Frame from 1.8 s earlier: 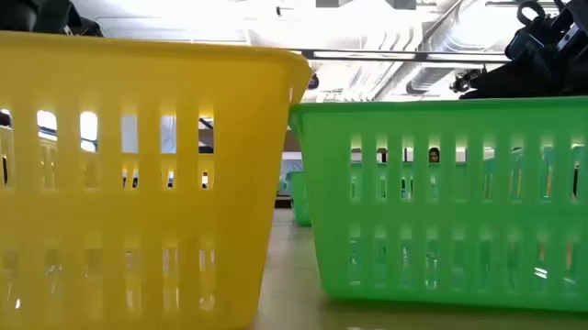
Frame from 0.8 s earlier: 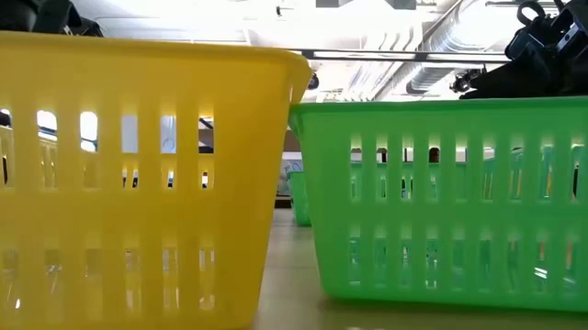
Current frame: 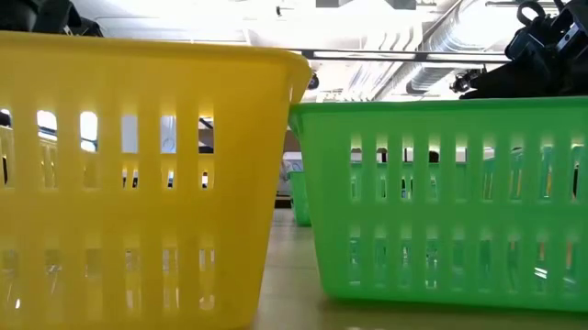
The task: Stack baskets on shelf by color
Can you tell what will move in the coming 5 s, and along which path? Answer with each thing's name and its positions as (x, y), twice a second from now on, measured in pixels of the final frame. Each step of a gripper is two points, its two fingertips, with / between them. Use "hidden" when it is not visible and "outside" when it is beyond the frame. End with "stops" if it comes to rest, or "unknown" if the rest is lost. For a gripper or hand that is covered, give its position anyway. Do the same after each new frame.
robot's left gripper: (162, 81)/(158, 70) (162, 81)/(159, 71) (162, 81)/(158, 69) (162, 84)/(158, 67) (158, 67)/(151, 43) (150, 2)/outside (145, 9)/outside (95, 48)/(81, 23) (39, 71)/(9, 46) outside outside

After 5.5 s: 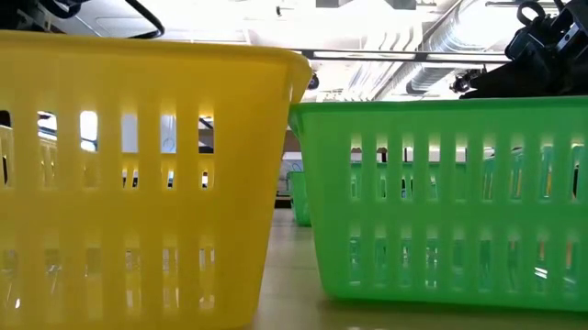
yellow slotted basket: (60, 200) (98, 140) (137, 80) (160, 44) hidden hidden hidden (204, 98) (205, 99) (208, 101) (210, 103)
robot's left gripper: outside outside (70, 30)/(70, 29) (200, 16)/(200, 16) (223, 43)/(222, 43) (224, 73)/(224, 73) (227, 88)/(227, 88) (222, 91)/(222, 91) (224, 90)/(224, 90) (231, 89)/(230, 89) (231, 89)/(231, 88)

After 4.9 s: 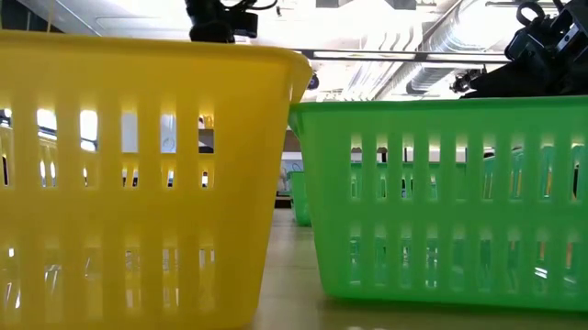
robot's left gripper: (231, 89)/(231, 88) (233, 83)/(235, 81) (234, 59)/(238, 51) (225, 33)/(230, 22) (188, 28)/(190, 18) (150, 15)/(148, 4) (119, 1)/outside (120, 1)/outside (123, 2)/outside stops
robot's right gripper: (468, 89)/(462, 100) (468, 89)/(462, 100) (464, 87)/(460, 100) (463, 19)/(457, 35) (431, 3)/(428, 18) (392, 25)/(390, 38) (377, 82)/(373, 91) (351, 116)/(347, 124) (352, 163)/(350, 167) (362, 187)/(359, 188) (359, 173)/(359, 173)

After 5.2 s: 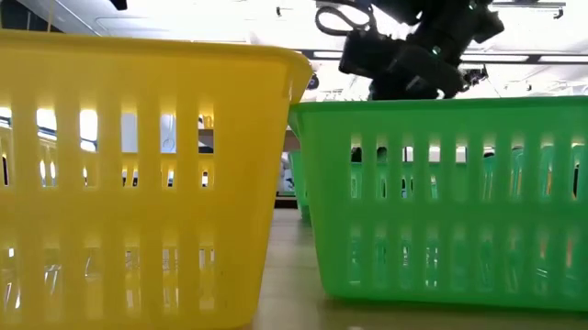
green slotted basket: (333, 186) (322, 157) (318, 103) (349, 66) (369, 52) (370, 80) (372, 108) (372, 117) (372, 121) stops
robot's left gripper: (126, 3)/outside (124, 2)/outside (125, 2)/outside (124, 1)/outside (123, 1)/outside (125, 2)/outside (127, 1)/outside outside outside outside outside
robot's right gripper: (355, 163)/(355, 164) (340, 116)/(340, 116) (329, 66)/(329, 66) (364, 32)/(364, 32) (381, 34)/(381, 34) (382, 72)/(382, 72) (382, 95)/(382, 95) (383, 102)/(383, 102) (384, 103)/(382, 102) (392, 93)/(389, 92) (386, 67)/(383, 68)

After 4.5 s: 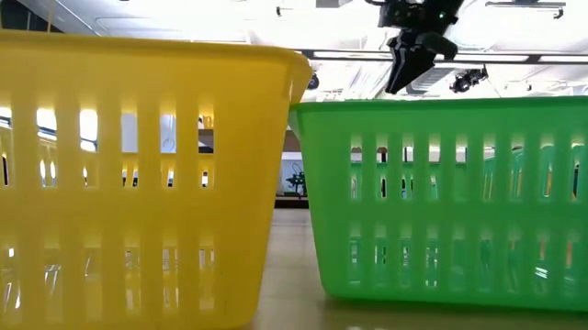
black slotted basket: hidden hidden hidden hidden hidden hidden hidden hidden (18, 197) (52, 148) (119, 76)
robot's left gripper: outside outside outside outside outside outside outside outside outside outside (89, 54)/(89, 54)
robot's right gripper: (392, 93)/(389, 92) (386, 67)/(383, 68) (386, 40)/(384, 43) (388, 24)/(386, 29) (390, 35)/(387, 40) (397, 39)/(393, 44) (399, 40)/(395, 45) (400, 41)/(395, 46) (405, 36)/(400, 42) outside outside

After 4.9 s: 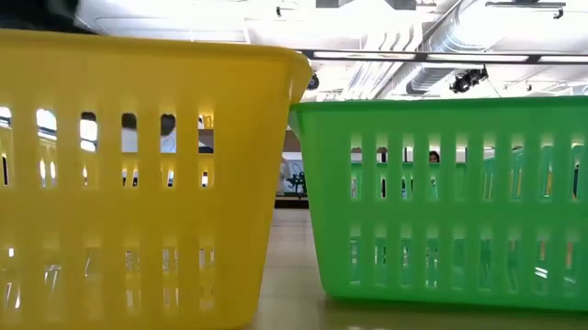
black slotted basket: (106, 81) (172, 60) (183, 71) (199, 77) (221, 73) (244, 72) (254, 86) (270, 98) (296, 101) (303, 56) (311, 11)
robot's left gripper: (67, 54)/(68, 54) (166, 51)/(166, 51) (182, 64)/(182, 64) (188, 64)/(188, 64) (207, 61)/(207, 61) (227, 61)/(228, 60) (231, 62)/(234, 61) (223, 62)/(240, 56) (219, 31)/(232, 23) (209, 3)/outside (211, 5)/outside
robot's right gripper: outside outside outside outside (247, 11)/(245, 24) (263, 47)/(262, 57) (277, 74)/(277, 74) (301, 99)/(301, 99) (316, 79)/(316, 79) (323, 6)/(323, 6) outside

